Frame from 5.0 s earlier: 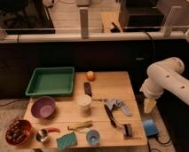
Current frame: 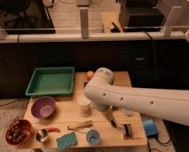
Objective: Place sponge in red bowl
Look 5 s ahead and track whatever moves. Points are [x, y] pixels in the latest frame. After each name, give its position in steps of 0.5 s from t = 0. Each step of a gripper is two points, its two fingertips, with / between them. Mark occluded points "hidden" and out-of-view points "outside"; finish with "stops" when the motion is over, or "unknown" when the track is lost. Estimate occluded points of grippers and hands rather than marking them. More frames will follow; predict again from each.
robot's right gripper: [109, 119]/[91, 102] [106, 120]/[87, 106] [103, 123]/[84, 110] [101, 126]/[82, 113] [99, 127]/[79, 114] [97, 128]/[77, 115] [95, 129]/[75, 117] [94, 129]/[74, 117] [92, 129]/[71, 118] [89, 130]/[69, 119] [87, 130]/[66, 120]

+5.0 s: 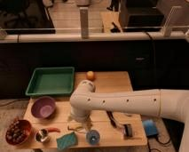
robot's right gripper: [87, 130]/[66, 120] [84, 131]/[64, 121] [83, 131]/[62, 122] [82, 132]/[61, 123] [81, 133]/[60, 124] [81, 134]/[61, 125] [81, 135]/[61, 126] [81, 136]/[61, 128] [82, 136]/[62, 128] stops

